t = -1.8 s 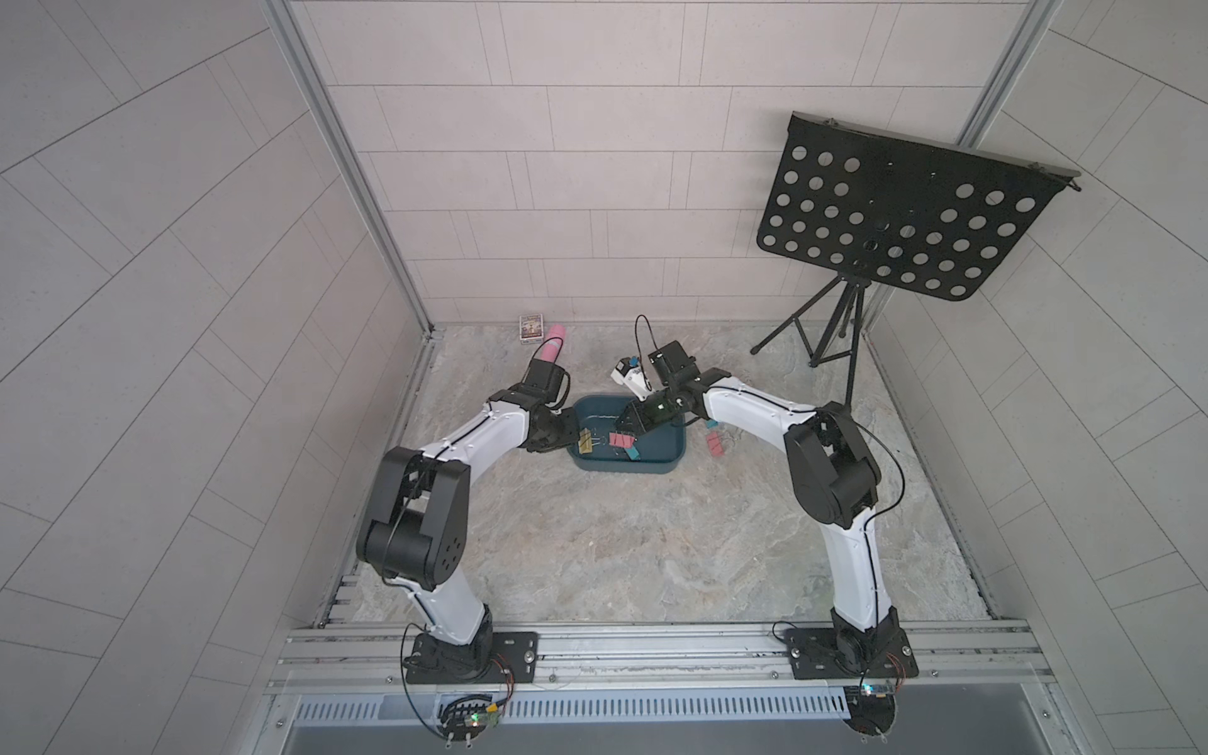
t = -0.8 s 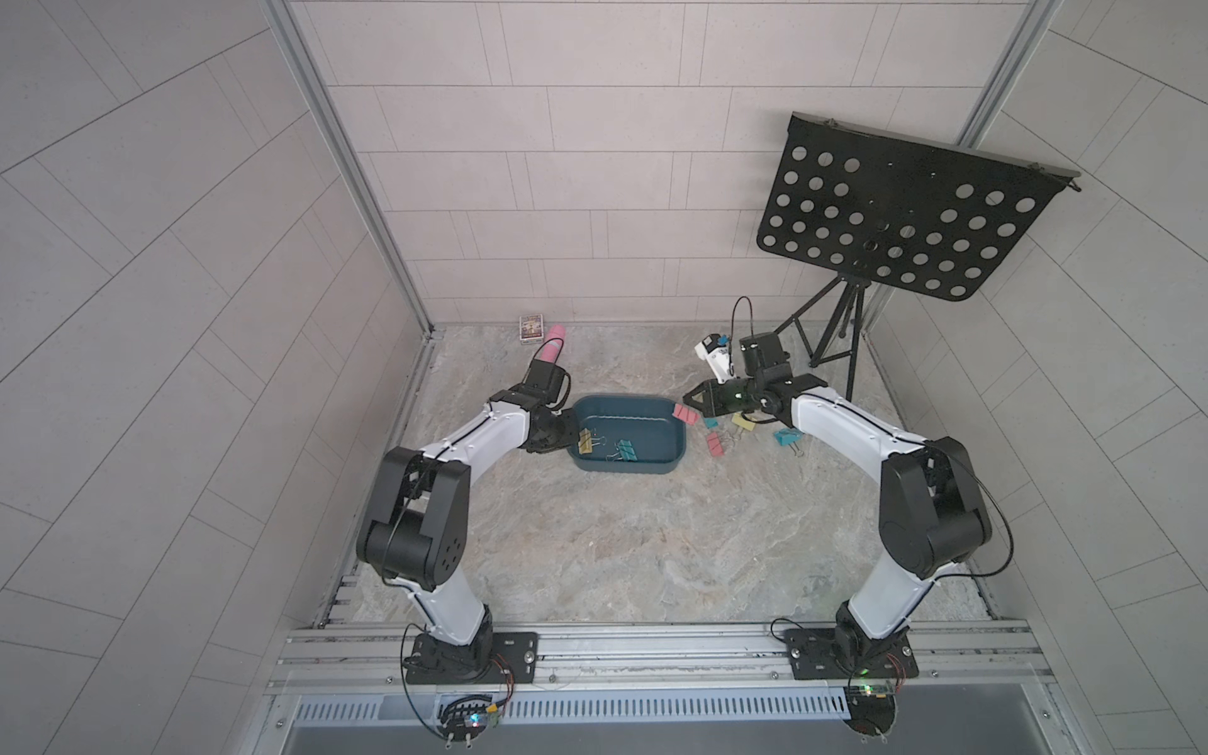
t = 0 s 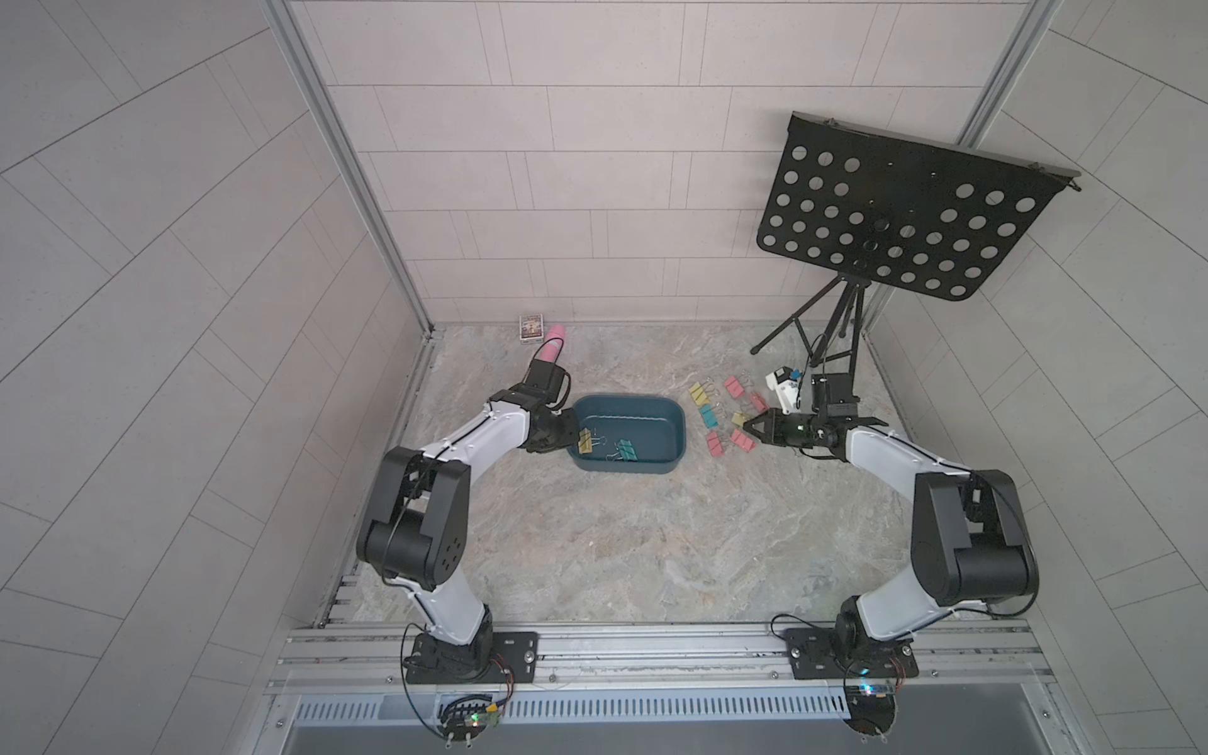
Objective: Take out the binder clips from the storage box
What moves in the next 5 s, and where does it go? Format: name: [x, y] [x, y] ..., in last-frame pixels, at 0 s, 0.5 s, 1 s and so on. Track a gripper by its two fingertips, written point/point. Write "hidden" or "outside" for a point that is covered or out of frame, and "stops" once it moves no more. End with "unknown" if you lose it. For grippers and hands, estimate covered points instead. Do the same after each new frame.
right gripper: [744, 425]/[746, 430] [746, 430]/[747, 435] [747, 435]/[749, 440] [749, 440]/[751, 445] [748, 438]/[751, 447] [708, 397]/[714, 406] [625, 423]/[632, 432] [605, 440]/[616, 451] [612, 449]/[621, 454] [620, 441]/[626, 447] [637, 432]/[643, 438]

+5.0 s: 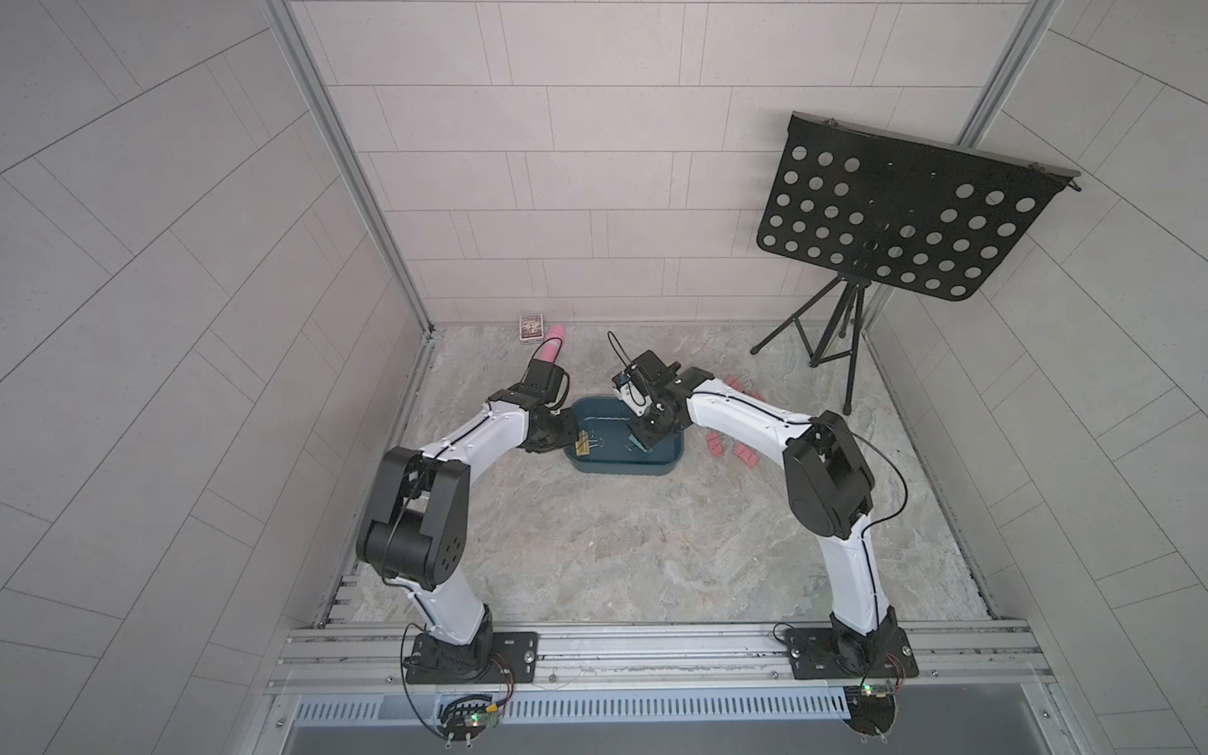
teal binder clip: [636, 442] [679, 415] hidden hidden hidden [789, 411] [790, 411] [791, 411] [791, 411] [791, 411] hidden
right gripper: [634, 434]/[640, 440] [681, 407]/[686, 413] [729, 395]/[735, 401] [762, 399]/[768, 403] [769, 406]/[775, 409] [772, 412]/[777, 416] [772, 416]/[778, 420] [770, 417]/[779, 422] [768, 415]/[780, 423] [705, 390]/[715, 404] [633, 397]/[641, 411]

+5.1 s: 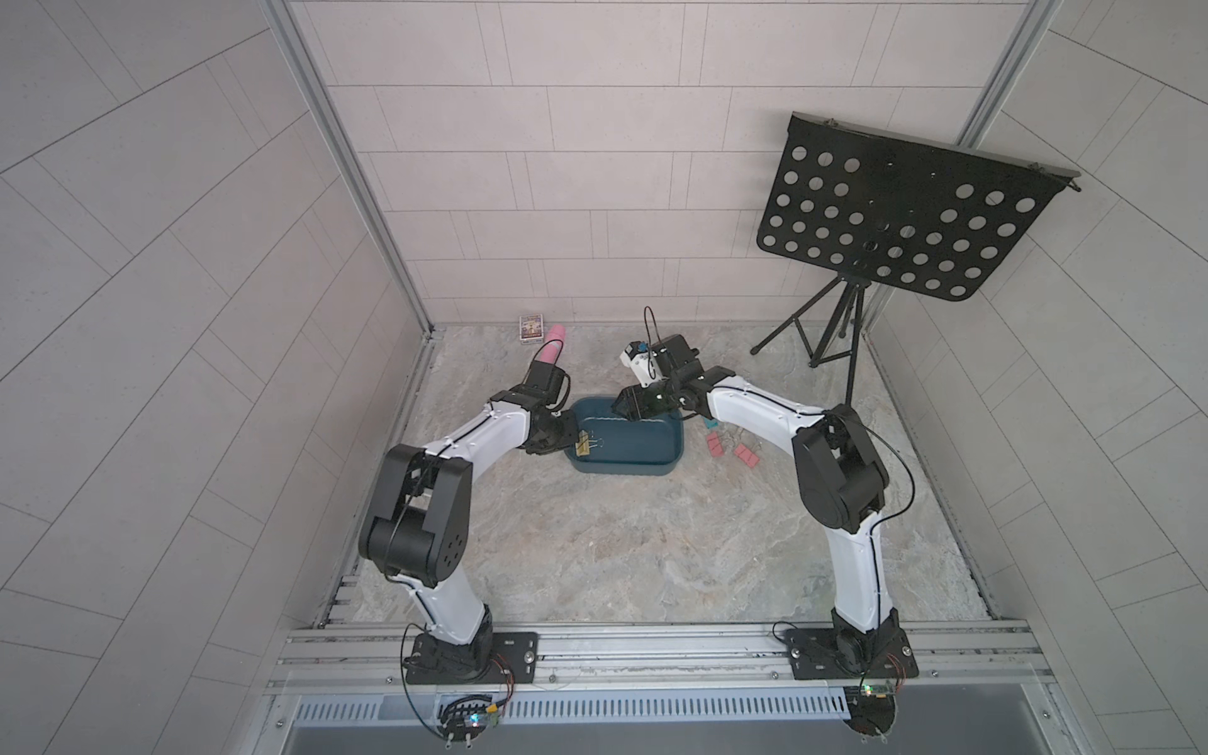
yellow binder clip: [583, 444] [583, 444] [583, 444] [583, 444] [613, 402] [689, 402] [715, 438] [720, 461] stops
right gripper: [613, 402]/[621, 415] [591, 417]/[598, 428] [583, 428]/[591, 438] [585, 432]/[589, 436] [619, 393]/[623, 398] [697, 393]/[698, 398] [721, 429]/[723, 435] [727, 450]/[729, 456] stops

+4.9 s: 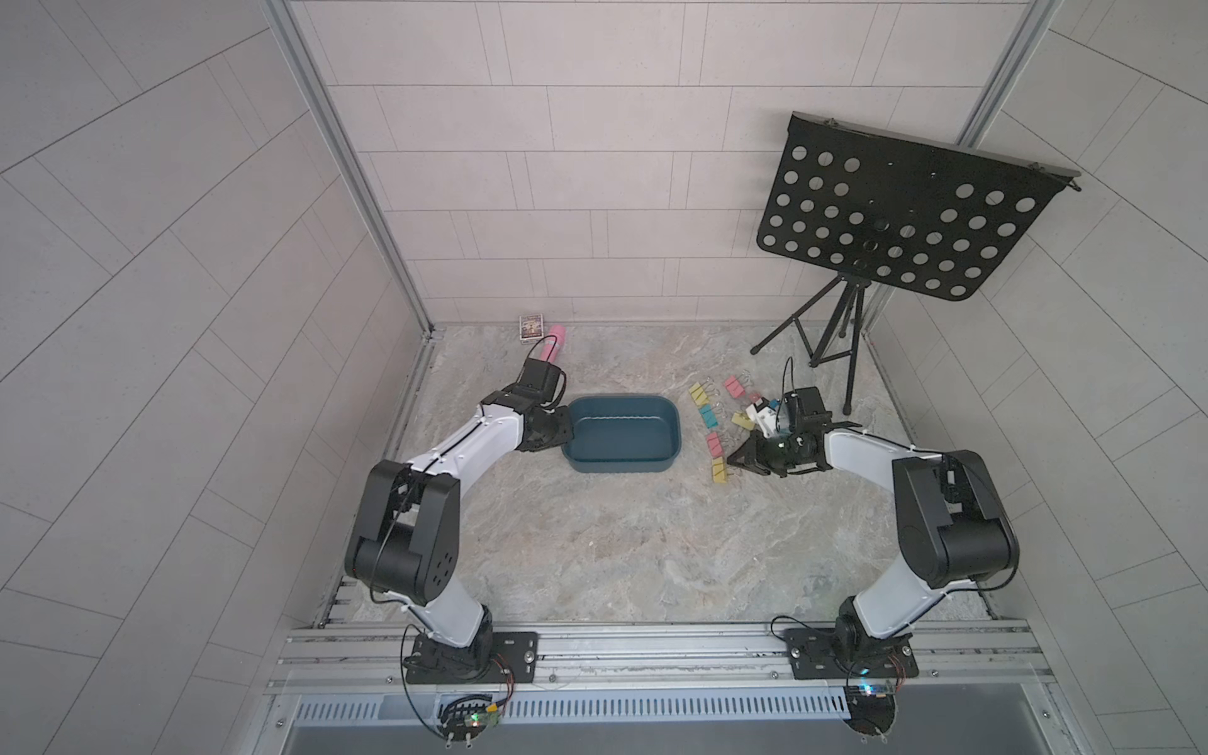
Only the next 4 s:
left gripper: [570, 432]/[561, 436] [570, 432]/[561, 436] [565, 427]/[553, 430] [557, 420]/[542, 420] [545, 427]/[522, 426] [534, 433]/[482, 438] [529, 445]/[466, 445] [523, 448]/[465, 445] [517, 442]/[464, 442]
right gripper: [725, 459]/[727, 462] [725, 457]/[727, 464] [730, 434]/[738, 449] [742, 400]/[755, 422] [763, 399]/[775, 428] [781, 424]/[784, 454] stops

